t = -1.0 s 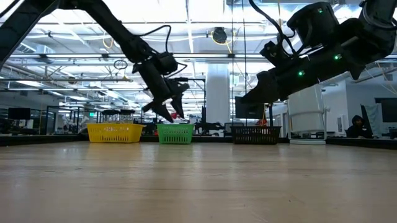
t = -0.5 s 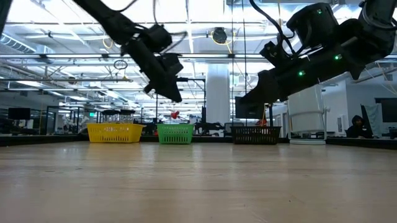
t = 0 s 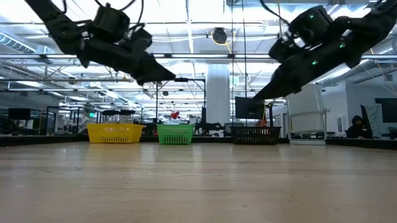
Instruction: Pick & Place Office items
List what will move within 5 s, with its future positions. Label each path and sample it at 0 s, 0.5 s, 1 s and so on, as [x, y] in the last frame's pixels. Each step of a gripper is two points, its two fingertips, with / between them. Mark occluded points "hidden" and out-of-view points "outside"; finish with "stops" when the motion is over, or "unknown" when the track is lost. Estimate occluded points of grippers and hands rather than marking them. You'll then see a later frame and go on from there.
robot's left gripper: [176, 79]/[176, 79] [149, 60]/[149, 60] [124, 64]/[124, 64] [114, 66]/[114, 66] [104, 56]/[104, 56] [99, 55]/[99, 55] stops
robot's right gripper: [251, 99]/[251, 99] [286, 85]/[286, 85] [301, 74]/[301, 74] [302, 75]/[302, 75] [301, 79]/[301, 79] [298, 72]/[298, 72] [299, 80]/[299, 80] stops

